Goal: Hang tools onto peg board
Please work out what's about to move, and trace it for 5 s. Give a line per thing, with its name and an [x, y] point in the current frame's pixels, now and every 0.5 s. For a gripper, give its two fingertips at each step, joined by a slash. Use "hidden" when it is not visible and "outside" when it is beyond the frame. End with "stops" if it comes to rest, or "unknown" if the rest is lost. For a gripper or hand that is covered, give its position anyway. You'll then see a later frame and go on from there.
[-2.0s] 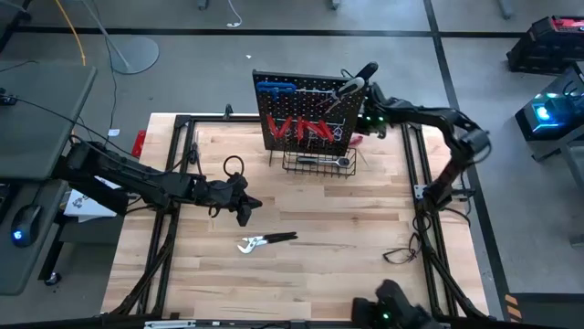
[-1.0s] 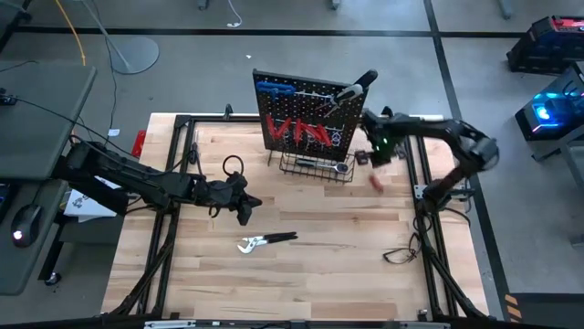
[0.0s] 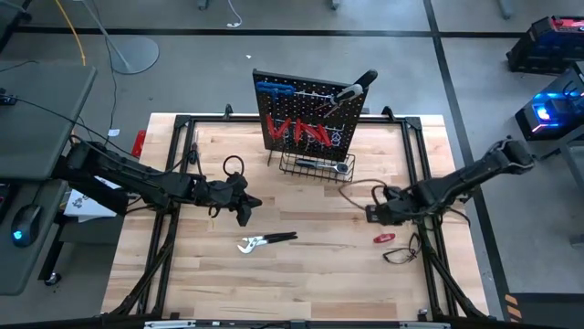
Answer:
red T-handle hex key: [383, 237] [383, 237] [383, 237] [383, 237] hidden [333, 194] [301, 171] [294, 166] [290, 166] [284, 158] [266, 140]
robot's left gripper: [261, 202]/[261, 202] [261, 202]/[261, 202] [261, 202]/[261, 202] [261, 203]/[261, 203] [264, 204]/[264, 204] [271, 171]/[271, 176] [295, 145]/[302, 164] [297, 149]/[301, 159] [296, 153]/[296, 153] [291, 142]/[291, 142] [249, 115]/[249, 115]
robot's right gripper: [379, 222]/[379, 222] [380, 230]/[381, 230] [377, 229]/[387, 228] [386, 237]/[387, 237] [376, 226]/[376, 226] [334, 184]/[334, 184] [300, 165]/[300, 165] [289, 163]/[289, 163] [289, 163]/[289, 163] [289, 169]/[299, 158] [285, 176]/[295, 162]

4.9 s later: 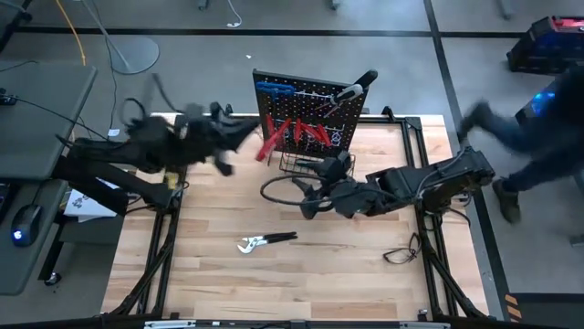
red T-handle hex key: [269, 143] [252, 125] [253, 116] [265, 118] [270, 120] [294, 121] hidden hidden hidden hidden [303, 181]
robot's left gripper: [263, 122]/[263, 122] [214, 92]/[214, 92] [223, 84]/[223, 84] [239, 88]/[239, 88] [246, 90]/[246, 90] [248, 93]/[248, 95] [267, 147]/[272, 161] [293, 177]/[296, 194] [307, 192]/[308, 201] [304, 197]/[304, 197] [298, 199]/[298, 199]
robot's right gripper: [295, 177]/[307, 164] [278, 124]/[275, 112] [274, 120]/[269, 111] [273, 119]/[268, 111] [271, 114]/[269, 111] [289, 111]/[288, 109] [328, 153]/[330, 151] [308, 188]/[310, 186] [306, 188]/[307, 186] [303, 191]/[308, 184] [335, 182]/[344, 171]

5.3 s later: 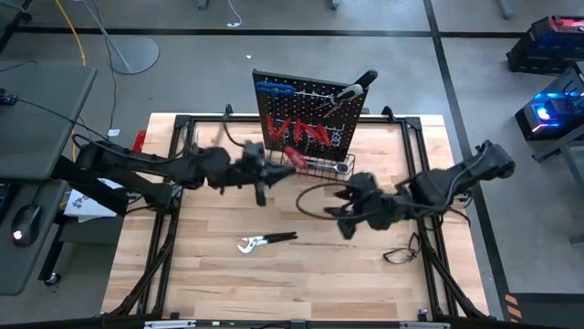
red T-handle hex key: [294, 158] [286, 144] [275, 146] [276, 152] [288, 160] [310, 167] [329, 160] [348, 154] [349, 140] [343, 132] [339, 133]
robot's left gripper: [296, 174]/[296, 174] [291, 155]/[291, 155] [291, 153]/[291, 153] [297, 167]/[297, 167] [291, 161]/[291, 161] [316, 171]/[316, 171] [316, 169]/[316, 169] [304, 177]/[305, 180] [271, 170]/[271, 171] [264, 168]/[264, 168] [264, 169]/[264, 169]
robot's right gripper: [327, 206]/[335, 193] [296, 159]/[300, 149] [295, 152]/[296, 141] [295, 171]/[297, 159] [301, 167]/[306, 158] [305, 176]/[310, 167] [310, 173]/[311, 172] [337, 166]/[338, 165] [352, 136]/[354, 134] [343, 136]/[344, 134] [344, 131]/[345, 129]

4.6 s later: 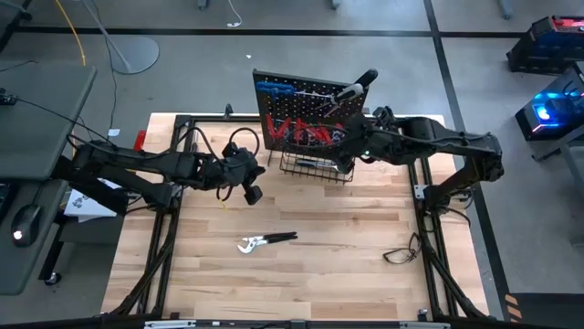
black-handled pliers: [266, 241] [266, 241] [266, 241] [266, 241] [266, 241] [266, 241] [266, 239] [265, 232] [265, 223] hidden [313, 167]
robot's left gripper: [264, 168]/[264, 168] [264, 170]/[264, 170] [265, 169]/[265, 169] [260, 183]/[260, 183] [253, 239]/[253, 240] [257, 235]/[258, 249] [250, 236]/[252, 244] [257, 231]/[257, 232] [269, 211]/[269, 211] [305, 158]/[305, 158] [312, 162]/[312, 163]
robot's right gripper: [343, 134]/[345, 132] [343, 132]/[345, 130] [340, 133]/[343, 130] [341, 148]/[349, 138] [355, 169]/[365, 158] [355, 176]/[364, 164] [355, 175]/[364, 163] [355, 173]/[364, 161] [355, 180]/[364, 168] [358, 178]/[369, 167] [360, 175]/[371, 164]

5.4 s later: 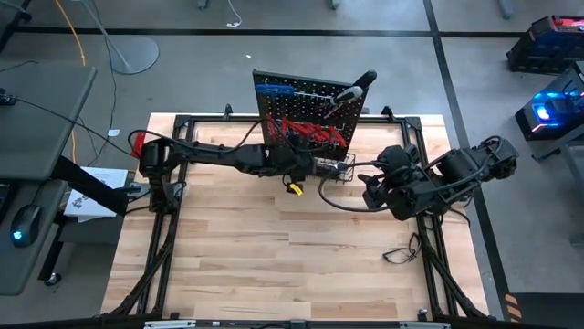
black-handled screwdriver: hidden hidden hidden [193, 151] [195, 151] hidden hidden hidden [264, 207] [271, 211] [271, 212]
robot's left gripper: [311, 158]/[311, 168] [281, 185]/[282, 192] [210, 172]/[217, 176] [189, 154]/[204, 154] [191, 152]/[205, 150] [204, 157]/[207, 157] [218, 173]/[220, 174] [234, 206]/[235, 207] [277, 203]/[278, 205] [277, 211]/[278, 212] [279, 210]/[279, 211]
robot's right gripper: [360, 175]/[371, 164] [360, 177]/[370, 165] [359, 168]/[370, 158] [358, 156]/[371, 148] [358, 156]/[370, 147] [358, 155]/[371, 146] [347, 157]/[358, 148] [293, 196]/[295, 178] [277, 203]/[276, 188] [288, 206]/[285, 191] [282, 205]/[280, 195]

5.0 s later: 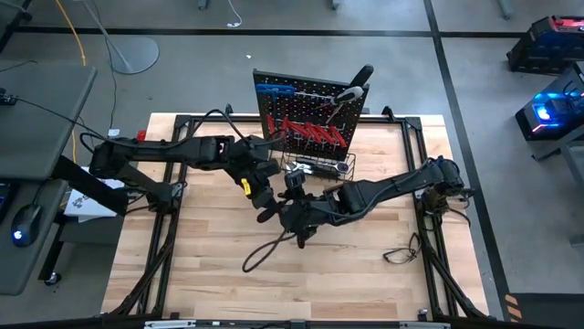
black-handled screwdriver: [271, 212] [271, 208] [292, 205] [300, 144] [303, 73] [315, 71] [324, 62] [323, 64] [321, 68] [318, 73] [317, 76]
robot's left gripper: [279, 210]/[279, 211] [281, 207]/[281, 208] [267, 175]/[271, 180] [236, 140]/[240, 146] [240, 157]/[241, 161] stops
robot's right gripper: [282, 205]/[280, 195] [284, 201]/[284, 200] [306, 202]/[306, 202] [284, 163]/[284, 162] [300, 88]/[301, 88] [316, 82]/[317, 82] [322, 73]/[323, 73] [321, 76]/[322, 76] [321, 82]/[322, 82] [314, 83]/[323, 83] [314, 89]/[320, 88]

